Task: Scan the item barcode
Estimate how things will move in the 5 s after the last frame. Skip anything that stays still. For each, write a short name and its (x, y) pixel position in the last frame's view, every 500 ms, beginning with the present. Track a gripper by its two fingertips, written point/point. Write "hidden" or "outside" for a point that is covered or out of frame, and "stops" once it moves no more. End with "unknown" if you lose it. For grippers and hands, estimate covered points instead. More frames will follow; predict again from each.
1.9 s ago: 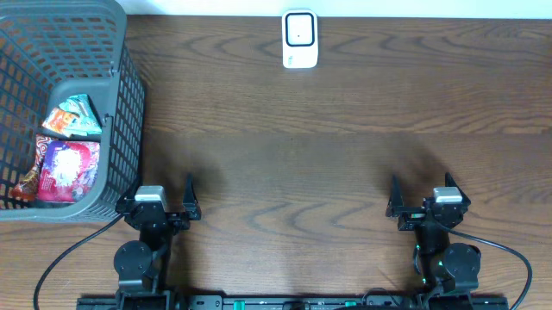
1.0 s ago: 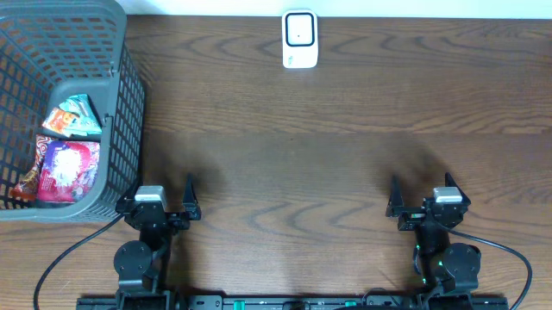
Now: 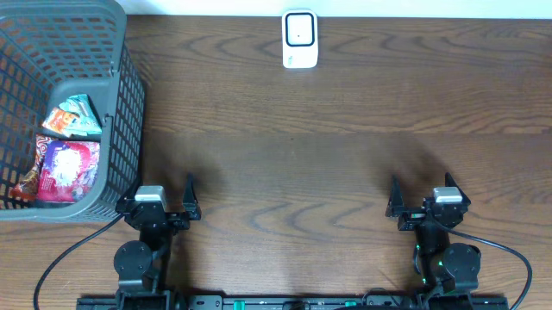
left gripper: (139, 176)/(190, 174) (139, 176)/(190, 174) (139, 176)/(190, 174) (139, 175)/(190, 174) (148, 172)/(197, 175) (153, 149)/(209, 170) (64, 94)/(141, 100) (38, 69)/(96, 85) (12, 45)/(52, 71) (60, 96)/(76, 114) (64, 117)/(83, 129)

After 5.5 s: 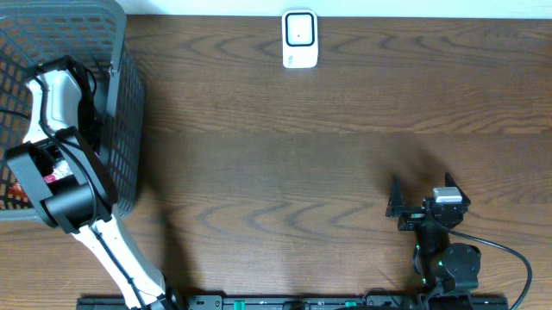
pink and purple packet: (69, 169) (65, 149) (67, 67) (203, 66) (270, 117) (312, 175) stops
red-brown candy bar: (34, 169) hidden (50, 172) (50, 172) (50, 172) (50, 172) (50, 172) (50, 172) hidden (50, 172) (50, 171)
left gripper: (67, 138)/(90, 145) (54, 120)/(76, 126) (48, 47)/(73, 69) (201, 47)/(208, 87) (270, 97)/(281, 124) (308, 153)/(329, 160) (298, 139)/(322, 145) (236, 78)/(256, 97) (128, 19)/(145, 52) (60, 44)/(80, 69) (67, 72)/(86, 88)

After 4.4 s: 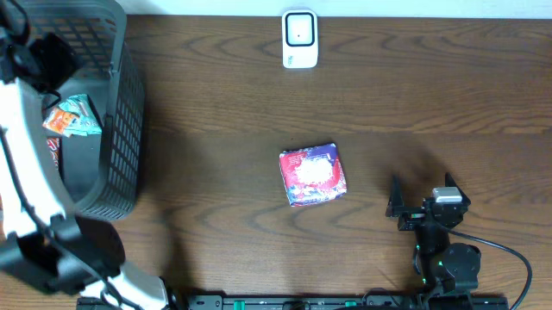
teal packet: (81, 116) (81, 117) (82, 118) (80, 111) (86, 91) (131, 62) (197, 52) (270, 75) (301, 108) (319, 132) (320, 133)
left gripper: (59, 39)/(79, 65) (65, 66)/(85, 84) (72, 94)/(90, 103) (72, 102)/(90, 103) (76, 77)/(91, 77) (128, 38)/(129, 64) (201, 27)/(194, 68) (277, 59)/(276, 88) (302, 99)/(317, 106) (298, 83)/(311, 98) (148, 0)/(162, 26)

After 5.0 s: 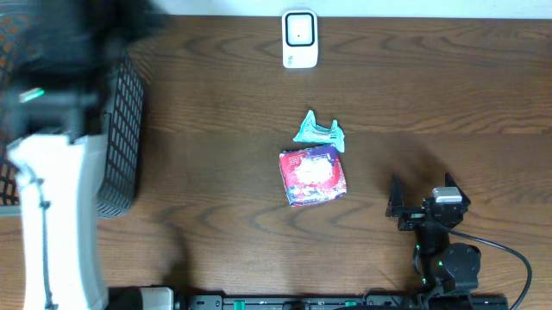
red-brown candy bar: hidden (49, 169) (49, 169) (49, 169) hidden hidden (76, 33) (181, 47) (272, 121) (284, 111) (284, 111)
left gripper: (148, 0)/(162, 26) (26, 53)/(53, 79) (43, 121)/(72, 128) (50, 165)/(81, 160) (45, 169)/(71, 166) (42, 120)/(60, 123) (77, 46)/(97, 53) (179, 60)/(198, 64) (264, 123)/(281, 126) (260, 105)/(279, 108) (170, 78)/(191, 90)

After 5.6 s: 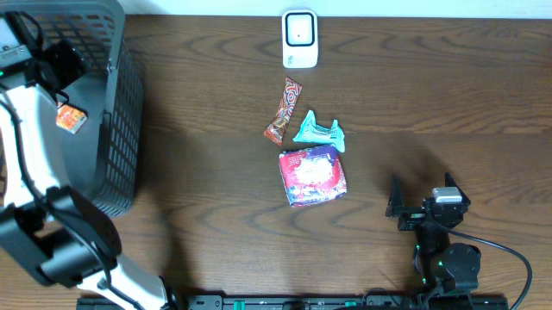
small orange packet: (66, 117) (66, 117) hidden hidden hidden hidden (278, 92) (284, 118) (283, 141) stops
left gripper: (62, 45)/(85, 69) (62, 92)/(86, 97) (59, 100)/(82, 100) (54, 83)/(74, 88) (49, 65)/(67, 76) (127, 67)/(139, 83) (236, 80)/(240, 100) (284, 109)/(288, 126) (296, 92)/(295, 119) (253, 114)/(253, 150) (237, 130)/(237, 167)

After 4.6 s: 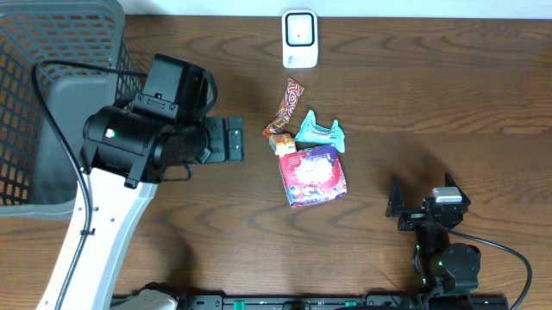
pink and purple packet: (312, 175) (312, 175) (312, 175) (312, 175) (312, 175) (312, 175) (324, 171) (354, 160) (384, 149) (359, 151) (324, 156)
teal packet: (320, 133) (320, 133) (320, 133) (320, 133) (320, 133) (320, 133) (321, 129) (325, 121) (329, 113) (329, 110) hidden
small orange packet: (282, 145) (282, 145) (282, 145) (282, 145) (282, 145) (282, 145) (285, 142) (293, 136) (301, 129) hidden hidden
left gripper: (241, 121)/(241, 158) (235, 132)/(235, 169) stops
right gripper: (395, 176)/(448, 173) (395, 176)/(448, 173) (356, 196)/(399, 176) (369, 201)/(411, 164) (355, 189)/(383, 161) (341, 178)/(355, 159) (339, 169)/(346, 156) (356, 161)/(366, 153) (373, 154)/(385, 149) (345, 163)/(357, 162) (307, 153)/(308, 137)

